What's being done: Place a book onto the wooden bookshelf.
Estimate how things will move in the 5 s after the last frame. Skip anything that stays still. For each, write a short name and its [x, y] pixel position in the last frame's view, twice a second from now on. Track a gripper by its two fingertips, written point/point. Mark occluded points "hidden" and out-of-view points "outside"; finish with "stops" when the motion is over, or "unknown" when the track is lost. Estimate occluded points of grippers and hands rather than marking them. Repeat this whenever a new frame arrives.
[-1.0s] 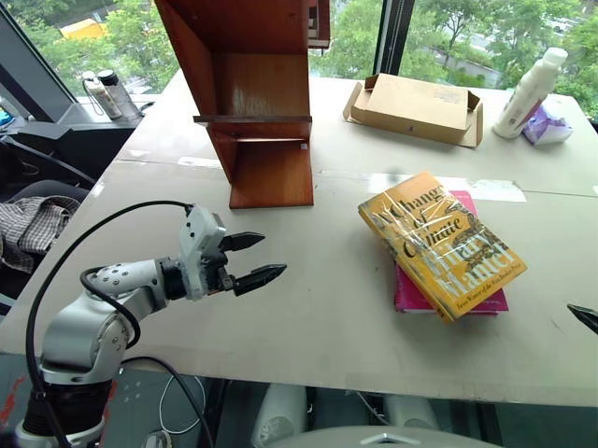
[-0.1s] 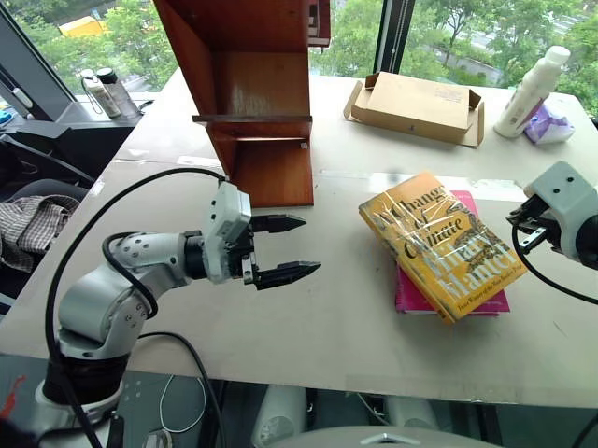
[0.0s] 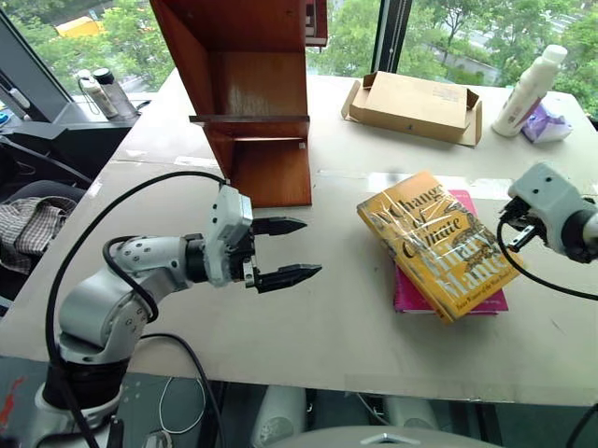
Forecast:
yellow book: [441, 245] [419, 247] [399, 251] [397, 249] [399, 250] [408, 249] [406, 246] [385, 229] [423, 109] [411, 15] [335, 45]
pink book: [441, 250] [426, 249] [408, 252] [406, 251] [406, 251] [412, 251] [417, 251] [418, 252] stops
left gripper: [307, 225]/[322, 267] [304, 242]/[320, 284] [302, 251]/[315, 282] [322, 265]/[316, 269] [344, 240]/[337, 246] [380, 245]/[370, 257] [368, 246]/[364, 252] [345, 230]/[342, 234] [362, 120]/[365, 127] [361, 16]/[368, 25] [286, 28]/[293, 43]
right gripper: [498, 250]/[496, 224] [463, 253]/[461, 230] [461, 259]/[466, 233] [514, 271]/[532, 222] [540, 275]/[548, 215] [550, 272]/[556, 211] [543, 283]/[550, 226] [536, 279]/[548, 224] [528, 246]/[548, 198] [513, 212]/[537, 170] [485, 188]/[509, 145]

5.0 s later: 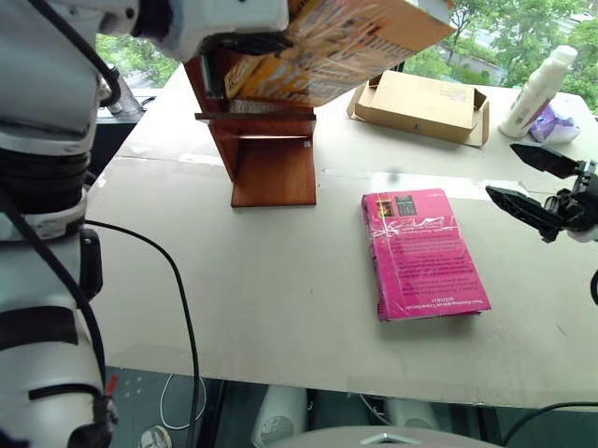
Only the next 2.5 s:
yellow book: [335, 45] [287, 74] [260, 95] [259, 102] stops
pink book: [422, 254] [414, 249] stops
left gripper: [286, 28]/[293, 43] [266, 61]/[271, 76] [258, 80]/[262, 96] [251, 76]/[259, 113] [277, 86]/[297, 136] [303, 168]/[327, 195]
right gripper: [485, 188]/[509, 145] [484, 190]/[507, 147] [498, 185]/[520, 142] [508, 180]/[529, 136] [520, 178]/[537, 135] [528, 188]/[547, 146]

